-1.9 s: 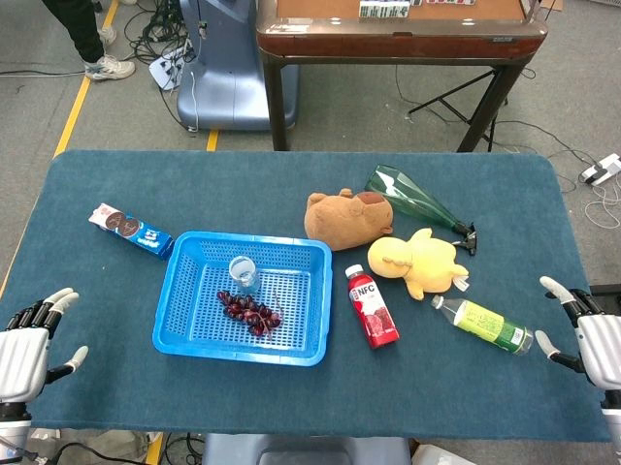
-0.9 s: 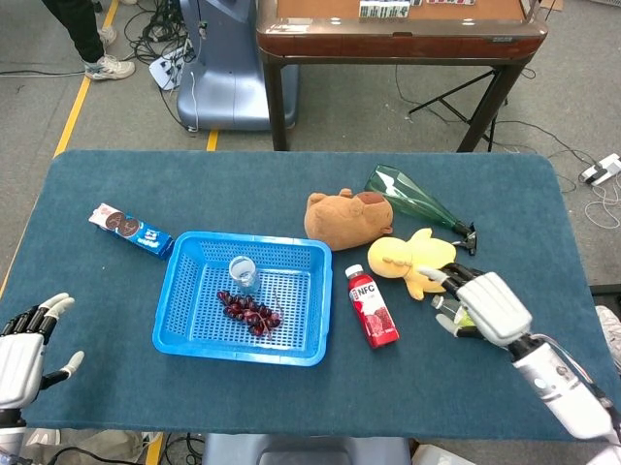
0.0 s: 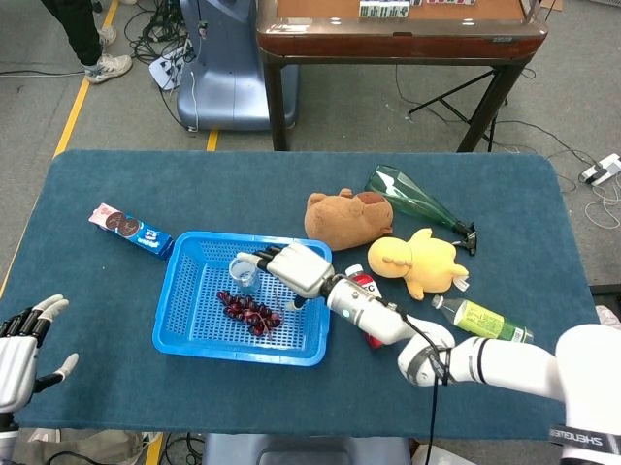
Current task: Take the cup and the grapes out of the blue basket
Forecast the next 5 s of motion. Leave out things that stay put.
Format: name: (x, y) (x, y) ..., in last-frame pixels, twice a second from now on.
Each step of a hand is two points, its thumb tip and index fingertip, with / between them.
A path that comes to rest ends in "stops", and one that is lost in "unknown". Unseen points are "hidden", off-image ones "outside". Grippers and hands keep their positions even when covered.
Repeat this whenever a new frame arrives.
clear plastic cup: (244, 274) (244, 274) (244, 274) (241, 274) (268, 242) (303, 214) (288, 218) (278, 224) (278, 230) stops
left robot hand: (77, 356)/(67, 302) (71, 357)/(62, 303) (66, 357)/(55, 304) (63, 357)/(51, 304) (66, 357)/(56, 304) (73, 357)/(63, 304) (65, 359)/(54, 306) (62, 359)/(52, 306) (78, 350)/(71, 297) (130, 336)/(136, 287) (192, 330)/(209, 288)
right robot hand: (288, 306)/(238, 255) (260, 294)/(219, 245) (250, 293)/(219, 255) (243, 288)/(224, 262) (270, 254)/(251, 226) (303, 225)/(290, 196) (287, 227)/(273, 196) (281, 226)/(263, 187) (320, 223)/(300, 174) (406, 244)/(391, 190) (449, 260)/(437, 204)

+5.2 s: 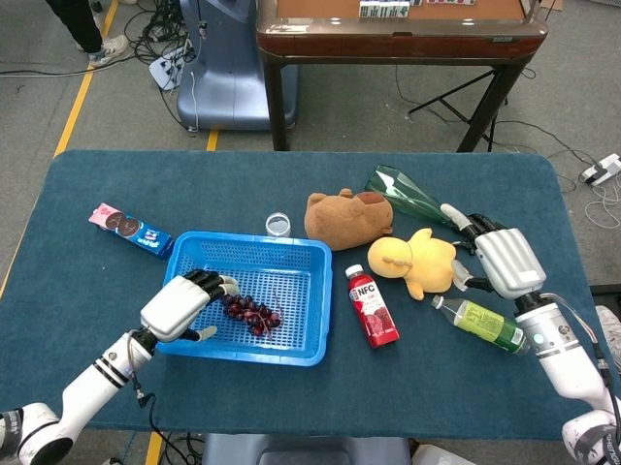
bunch of dark red grapes: (249, 313) (249, 313) (249, 313) (250, 314) (250, 316) (249, 317) (238, 303) (177, 254) (118, 252) (126, 288) (127, 296)
left robot hand: (215, 329)/(236, 291) (230, 326)/(251, 292) (238, 330)/(260, 299) (240, 330)/(260, 300) (242, 329)/(260, 302) (242, 326)/(256, 302) (229, 312)/(242, 286) (170, 269)/(173, 239) (115, 267)/(111, 238) (131, 277)/(124, 225) (120, 291)/(107, 231)
right robot hand: (454, 263)/(442, 206) (460, 262)/(451, 205) (464, 261)/(457, 204) (469, 261)/(462, 204) (474, 260)/(467, 203) (476, 259)/(472, 202) (475, 258)/(473, 201) (478, 259)/(475, 201) (480, 262)/(477, 203) (487, 262)/(485, 204) (513, 283)/(513, 227)

